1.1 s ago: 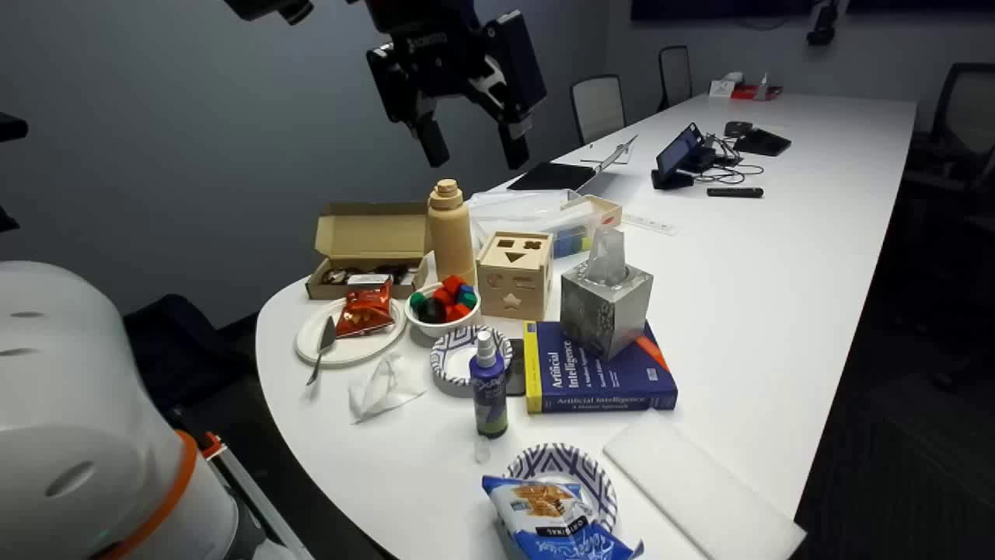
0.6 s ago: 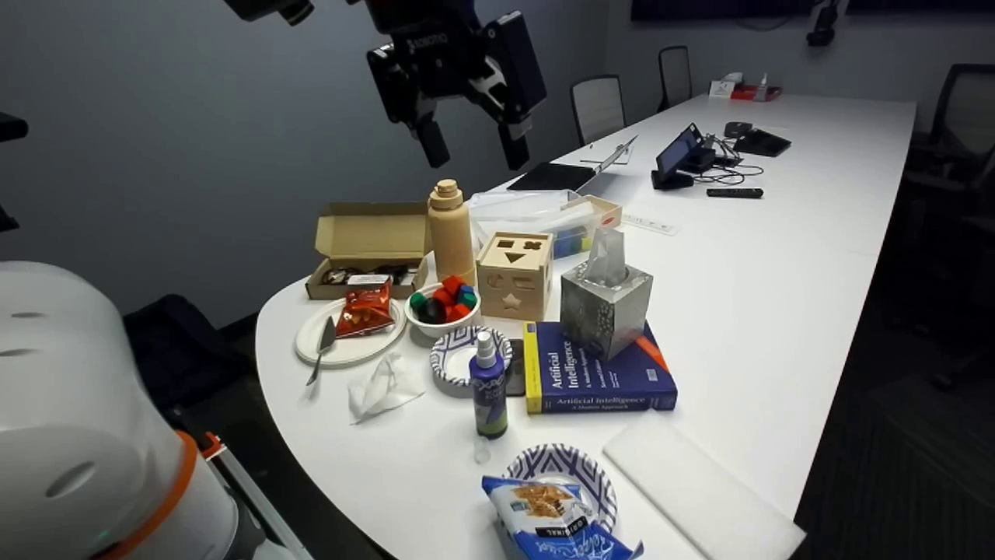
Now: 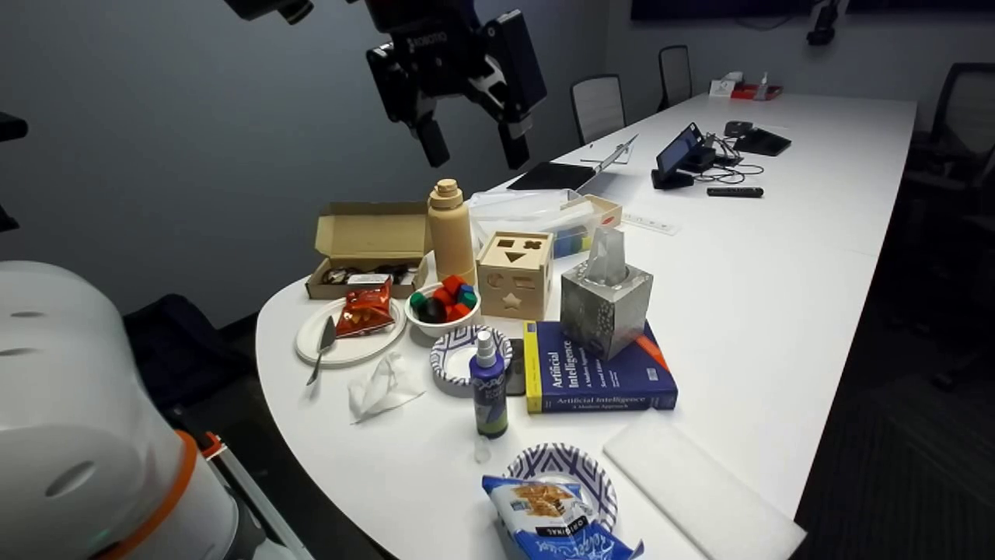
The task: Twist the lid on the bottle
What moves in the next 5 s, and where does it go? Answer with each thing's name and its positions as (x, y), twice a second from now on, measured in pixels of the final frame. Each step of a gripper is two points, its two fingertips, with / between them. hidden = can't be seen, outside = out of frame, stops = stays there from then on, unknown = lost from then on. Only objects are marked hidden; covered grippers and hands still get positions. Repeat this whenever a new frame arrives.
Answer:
gripper: (522, 166)/(448, 166) (518, 160)/(449, 166) (471, 141)/(417, 151) (448, 143)/(400, 150) (451, 157)/(407, 161) (458, 170)/(417, 172) (462, 177)/(421, 178) (463, 183)/(423, 184) (456, 187)/(434, 187) stops

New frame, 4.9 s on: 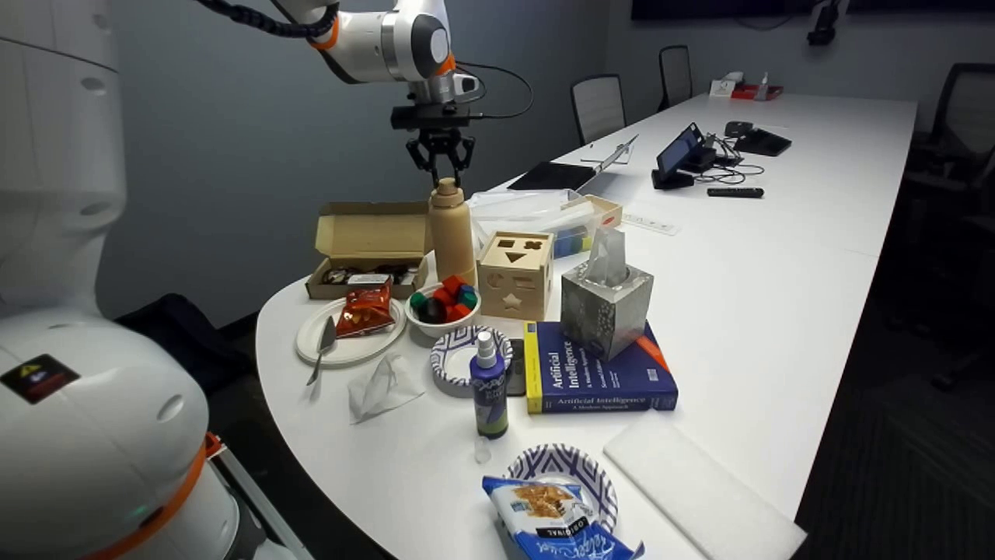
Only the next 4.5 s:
gripper: (458, 185)/(439, 186) (460, 183)/(441, 186) (462, 181)/(443, 186) (462, 181)/(446, 187) (461, 182)/(446, 190) (460, 182)/(446, 190) (459, 182)/(449, 191) (459, 182)/(451, 191) (468, 178)/(453, 193) (489, 159)/(463, 177)

